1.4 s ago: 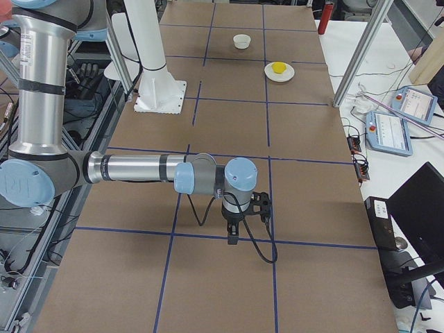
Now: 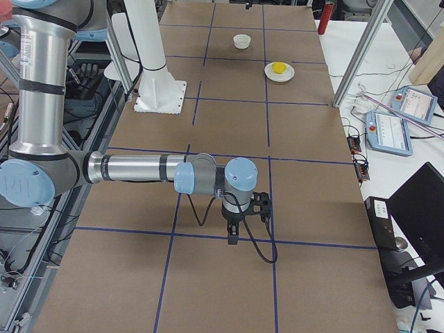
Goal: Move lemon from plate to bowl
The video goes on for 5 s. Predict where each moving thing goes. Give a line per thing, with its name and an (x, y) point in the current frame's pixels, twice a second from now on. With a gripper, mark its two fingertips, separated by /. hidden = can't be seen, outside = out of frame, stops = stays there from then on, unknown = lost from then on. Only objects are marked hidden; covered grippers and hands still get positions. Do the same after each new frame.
yellow lemon: (279, 67) (279, 67) (279, 67) (279, 67) (279, 67) (279, 68) (279, 68) (279, 68) (278, 66) (266, 53) (253, 39)
robot's left gripper: (250, 10)/(247, 12) (262, 36)/(256, 39) (276, 52)/(268, 58) (281, 59)/(274, 65) (284, 62)/(277, 68) (280, 67)/(273, 73) (279, 68)/(272, 74) (282, 68)/(275, 74) (281, 69)/(276, 74) (277, 50)/(272, 55) (250, 33)/(245, 38)

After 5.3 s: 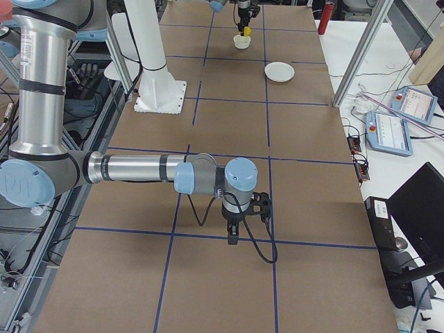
yellow lemon: (246, 31) (244, 34) (242, 37) (241, 39) stops
robot's left gripper: (246, 33)/(242, 39) (244, 38)/(241, 43) (241, 41)/(237, 45) (241, 41)/(237, 45) (241, 40)/(236, 45) (240, 38)/(236, 42) (242, 25)/(237, 29) outside/(244, 4) outside outside outside

